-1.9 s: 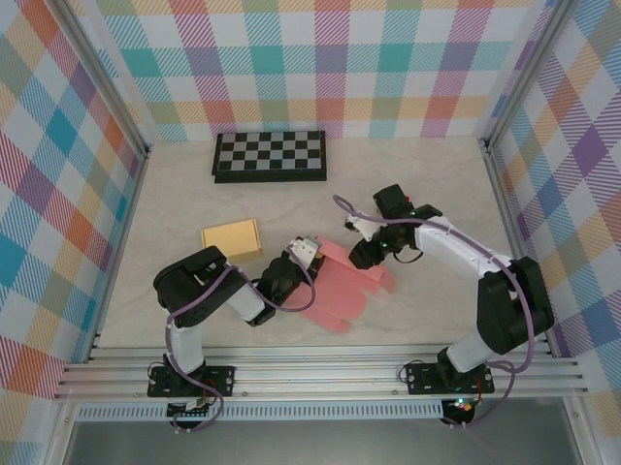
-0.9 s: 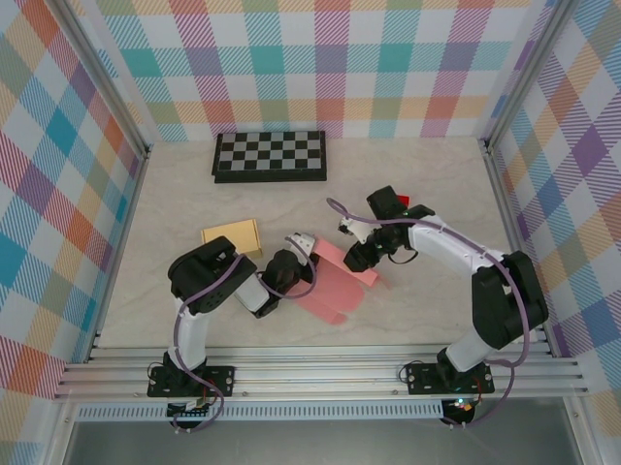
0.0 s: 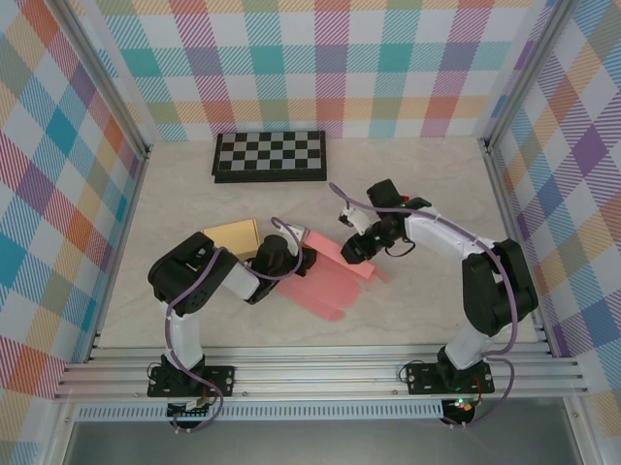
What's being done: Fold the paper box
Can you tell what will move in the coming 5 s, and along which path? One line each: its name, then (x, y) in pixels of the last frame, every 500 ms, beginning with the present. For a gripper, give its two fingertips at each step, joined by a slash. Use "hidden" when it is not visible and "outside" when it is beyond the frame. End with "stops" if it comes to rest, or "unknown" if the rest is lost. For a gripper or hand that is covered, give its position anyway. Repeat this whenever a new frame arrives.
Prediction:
pink paper box: (328, 273) (326, 272) (325, 270) (328, 266) (334, 265) (328, 268) (321, 270) (320, 274) (321, 273) (319, 265) (318, 260)
robot's left gripper: (307, 245)/(315, 248) (310, 240)/(318, 243) (314, 239)/(315, 239) (314, 239)/(315, 239) (319, 250)/(320, 251) (301, 256)/(302, 257) (289, 259)/(290, 259) (292, 260)/(293, 261) (292, 260)/(293, 260) (289, 250)/(290, 250) (286, 249)/(287, 249)
robot's right gripper: (343, 258)/(350, 252) (344, 256)/(350, 251) (342, 255)/(347, 251) (344, 248)/(349, 245) (353, 224)/(361, 221) (370, 221)/(380, 215) (359, 248)/(364, 238) (353, 260)/(355, 249) (345, 256)/(349, 245) (359, 236)/(368, 230) (350, 258)/(359, 260)

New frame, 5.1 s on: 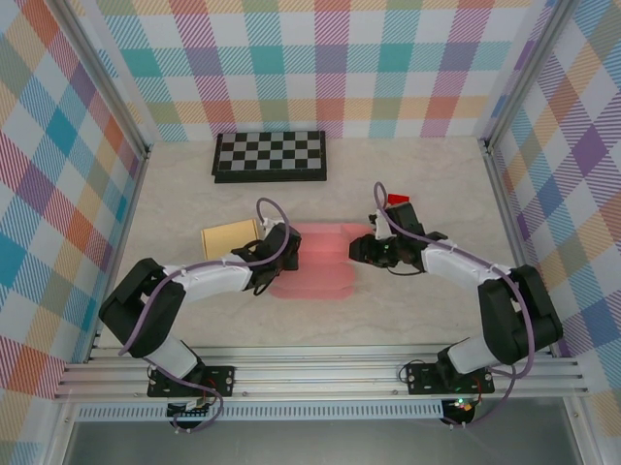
pink paper box: (318, 260) (319, 258) (318, 255) (313, 256) (316, 259) (316, 261) (316, 263) (315, 265) (312, 258) (313, 249) (314, 242)
robot's right gripper: (349, 253)/(358, 256) (353, 254)/(362, 257) (345, 245)/(352, 248) (328, 249)/(334, 251) (330, 247)/(340, 249) (383, 224)/(396, 219) (370, 245)/(376, 236) (362, 254)/(365, 243) (368, 260)/(372, 248) (359, 252)/(366, 240) (354, 234)/(364, 226)

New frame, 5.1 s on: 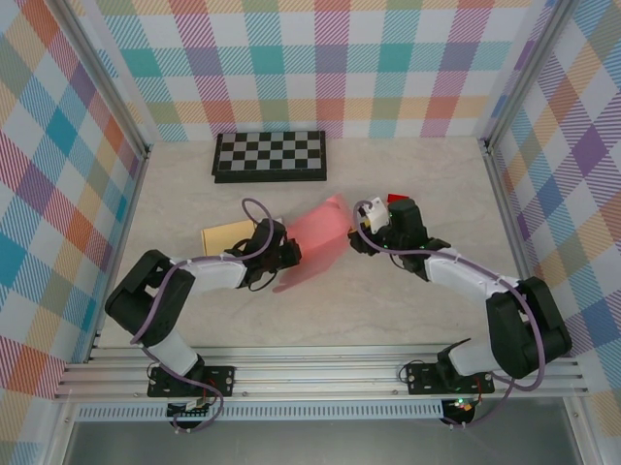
pink paper box: (314, 241) (315, 243) (322, 255) (319, 262) (314, 265) (312, 253) (316, 242) (315, 235) (311, 231) (310, 235) (311, 242)
robot's right gripper: (349, 233)/(360, 226) (353, 235)/(367, 228) (372, 229)/(381, 218) (375, 245)/(382, 232) (361, 259)/(365, 246) (368, 257)/(375, 243) (364, 237)/(377, 226) (354, 220)/(368, 215) (345, 213)/(358, 211) (329, 227)/(343, 223) (330, 234)/(345, 228)

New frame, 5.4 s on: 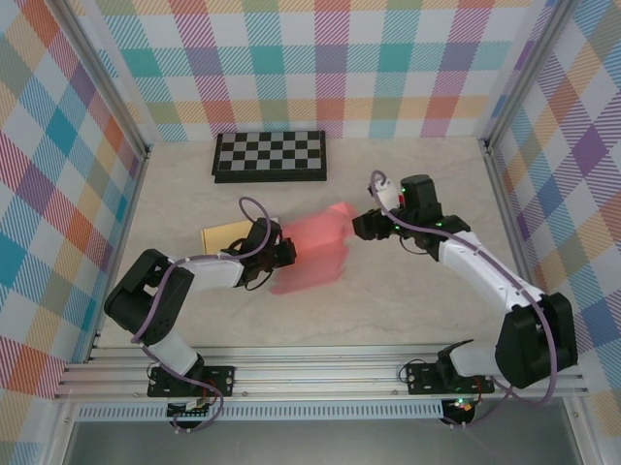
pink paper box: (312, 248) (310, 252) (307, 255) (306, 257) (309, 258) (313, 255) (318, 254) (324, 251) (329, 247) (336, 244) (340, 243)
robot's left gripper: (292, 251)/(293, 251) (290, 246)/(291, 246) (289, 247)/(290, 247) (289, 248)/(290, 248) (285, 251)/(286, 251) (285, 253)/(286, 253) (287, 255)/(288, 255) (292, 252)/(294, 252) (300, 250)/(301, 250) stops
robot's right gripper: (354, 222)/(369, 214) (364, 233)/(375, 220) (345, 245)/(353, 232) (332, 244)/(341, 231) (330, 248)/(339, 237) (330, 239)/(337, 235) (325, 235)/(332, 229) (328, 230)/(338, 222) (336, 228)/(345, 220) (338, 222)/(345, 216) (340, 220)/(341, 219)

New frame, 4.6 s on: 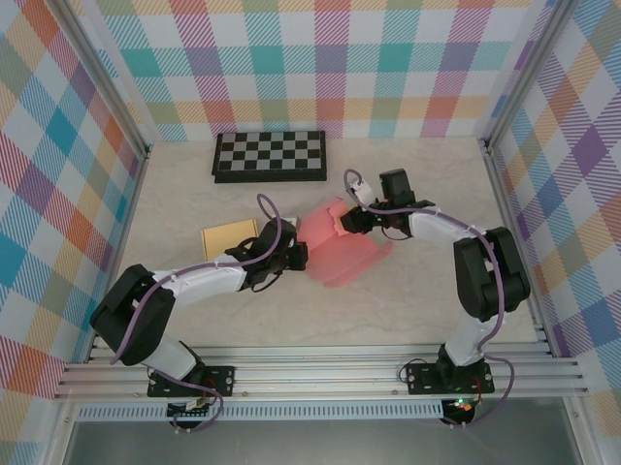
pink paper box: (338, 243) (340, 243) (343, 242) (343, 242) (344, 244) (346, 248) (343, 255) (343, 256) (342, 254) (336, 258) (331, 261)
robot's right gripper: (338, 221)/(343, 216) (341, 219)/(343, 218) (342, 220)/(350, 217) (337, 216)/(347, 213) (344, 216)/(346, 215) (348, 219)/(359, 215) (347, 239)/(357, 236) (358, 230)/(364, 228) (357, 233)/(372, 230) (353, 218)/(368, 214) (349, 215)/(364, 214)

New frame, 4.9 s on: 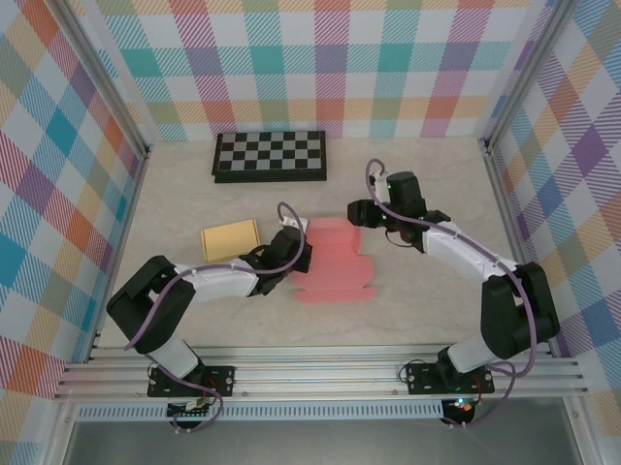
pink paper box: (332, 260) (325, 268) (323, 269) (323, 268) (320, 266) (318, 266) (316, 265) (315, 262) (313, 259) (312, 257) (311, 255)
robot's left gripper: (302, 245)/(303, 245) (298, 248)/(299, 248) (289, 250)/(300, 253) (287, 253)/(301, 258) (293, 239)/(306, 243) (301, 234)/(312, 237) (298, 232)/(300, 232) (296, 229)/(298, 229) (292, 227)/(301, 227) (286, 239)/(299, 240) (293, 230)/(300, 230)
robot's right gripper: (349, 210)/(364, 208) (347, 230)/(360, 230) (345, 231)/(358, 230) (346, 232)/(360, 230) (346, 233)/(359, 231) (345, 234)/(357, 233) (341, 235)/(351, 234) stops

